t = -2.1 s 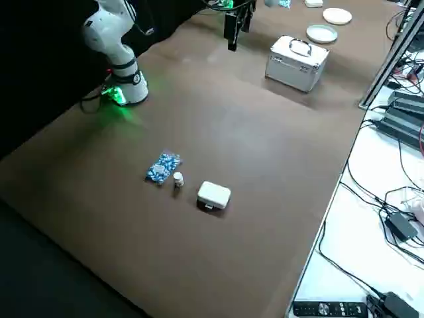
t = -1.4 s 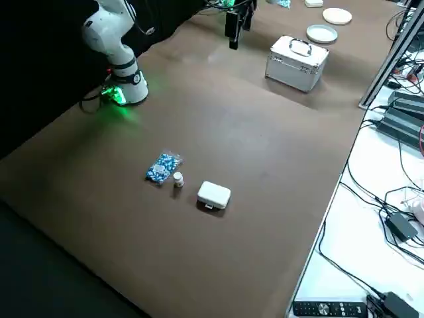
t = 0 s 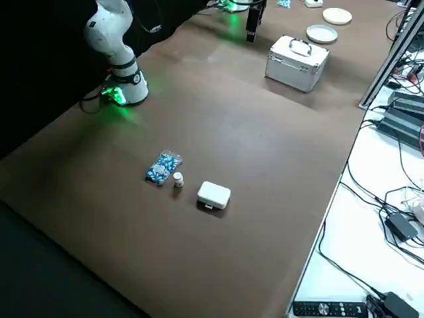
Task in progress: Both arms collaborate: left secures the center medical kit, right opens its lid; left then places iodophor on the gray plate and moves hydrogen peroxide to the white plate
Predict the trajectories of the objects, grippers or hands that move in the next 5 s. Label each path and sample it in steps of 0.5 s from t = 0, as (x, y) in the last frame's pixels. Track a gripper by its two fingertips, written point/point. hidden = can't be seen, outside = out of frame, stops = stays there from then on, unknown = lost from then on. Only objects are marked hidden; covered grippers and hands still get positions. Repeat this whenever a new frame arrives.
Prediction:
left gripper: (250, 41)/(258, 25) (255, 43)/(264, 24) (270, 40)/(278, 24) (286, 37)/(293, 25) (292, 40)/(297, 31) (295, 43)/(299, 35) (296, 44)/(300, 37) (297, 45)/(300, 39) stops
right gripper: outside (308, 13)/(320, 22) (305, 25)/(320, 33) (302, 38)/(320, 45) (300, 43)/(318, 50) (298, 46)/(316, 53) stops

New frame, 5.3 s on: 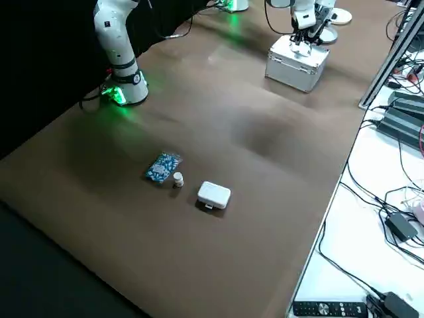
left gripper: (297, 44)/(299, 40) (294, 44)/(297, 40) (292, 43)/(294, 39) (288, 48)/(291, 44) (284, 54)/(287, 50) (279, 65)/(283, 54) (277, 69)/(282, 55) (277, 69)/(282, 55) (277, 70)/(283, 55) (273, 71)/(279, 55) (264, 72)/(273, 55)
right gripper: (297, 48)/(315, 54) (297, 48)/(315, 54) (297, 48)/(315, 54) (297, 48)/(315, 54) (297, 48)/(315, 54) (297, 48)/(315, 54) (297, 48)/(315, 54) (302, 36)/(319, 42) (304, 23)/(321, 30) (301, 22)/(317, 28) (296, 28)/(312, 35)

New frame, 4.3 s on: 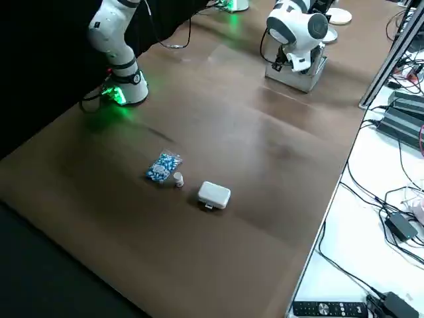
left gripper: (276, 70)/(282, 55) (268, 72)/(276, 55) (260, 73)/(270, 55) (253, 73)/(265, 53) (252, 68)/(263, 49) (251, 63)/(262, 44) stops
right gripper: (303, 19)/(319, 25) (298, 25)/(314, 32) (293, 31)/(309, 38) (289, 37)/(304, 44) (286, 42)/(301, 48) (283, 46)/(298, 51) (281, 49)/(296, 54) (281, 51)/(294, 56) (280, 52)/(293, 57) stops

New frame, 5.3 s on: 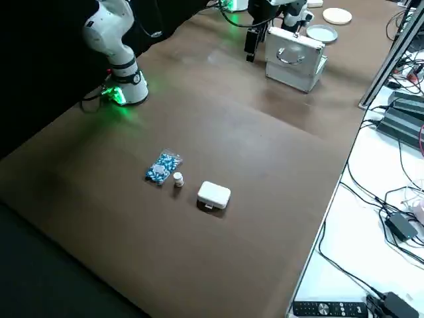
right gripper: (282, 54)/(290, 57) (283, 53)/(290, 56) (285, 49)/(293, 52) (288, 45)/(295, 48) (290, 42)/(297, 45) outside outside outside outside outside outside

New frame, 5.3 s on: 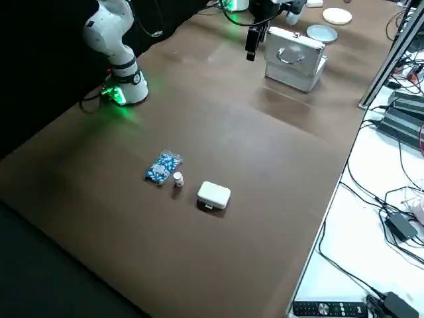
small brown iodophor bottle: (347, 0) (342, 6) (337, 12) (333, 18) (329, 23) (325, 27) stops
left gripper: (250, 60)/(262, 41) (250, 60)/(262, 41) (250, 60)/(262, 42) (250, 60)/(262, 42) (250, 61)/(262, 42) (250, 61)/(262, 42) (250, 60)/(261, 41) (249, 59)/(261, 41) (248, 58)/(260, 40) (245, 55)/(257, 37) (242, 51)/(254, 33)
right gripper: outside outside (333, 7)/(341, 11) (330, 11)/(338, 15) (326, 16)/(334, 19) (323, 20)/(331, 24) (325, 15)/(336, 19) (328, 9)/(342, 14) (329, 5)/(346, 11) outside outside

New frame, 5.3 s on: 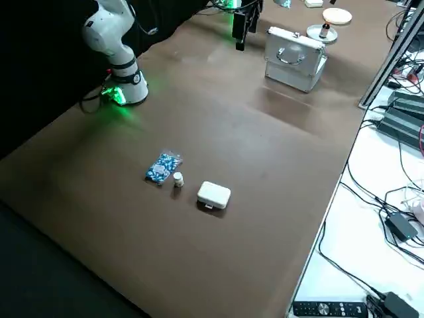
right gripper: outside outside outside (300, 35)/(307, 30) (300, 42)/(308, 38) (299, 49)/(308, 45) (298, 51)/(307, 47) (297, 52)/(306, 49) (296, 53)/(305, 51) stops

